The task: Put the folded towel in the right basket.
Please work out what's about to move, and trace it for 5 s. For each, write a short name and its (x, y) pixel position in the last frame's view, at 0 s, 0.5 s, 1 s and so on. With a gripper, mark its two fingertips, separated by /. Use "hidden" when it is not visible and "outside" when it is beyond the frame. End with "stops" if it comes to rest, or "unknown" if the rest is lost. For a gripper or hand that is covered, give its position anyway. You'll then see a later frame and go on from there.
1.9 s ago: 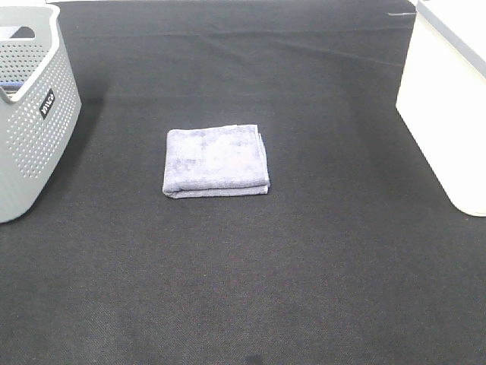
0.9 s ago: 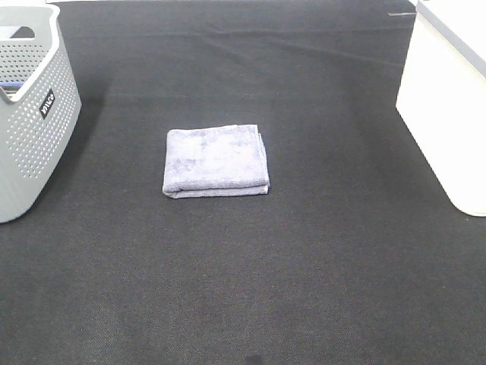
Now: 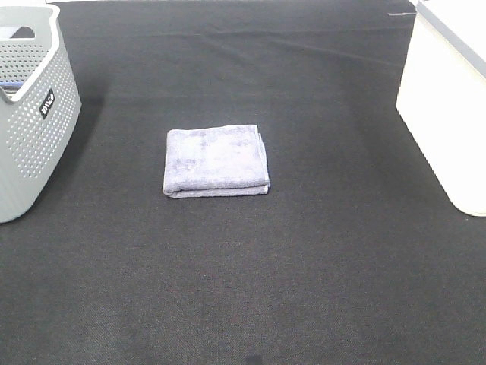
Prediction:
black robot gripper: outside outside outside outside outside outside outside outside outside (272, 124)/(308, 138) (264, 144)/(295, 159)

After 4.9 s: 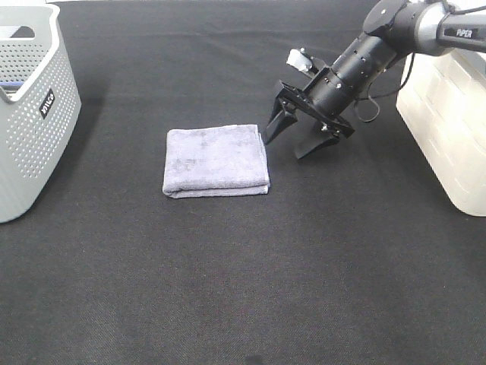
folded lavender towel: (216, 161) (216, 161) (216, 161) (235, 133) (278, 59) hidden hidden hidden hidden hidden hidden
black robot gripper: (267, 143)/(297, 158) (250, 154)/(281, 167) (241, 171)/(257, 170) (248, 121)/(256, 123) (285, 37)/(289, 40) outside outside outside outside outside outside

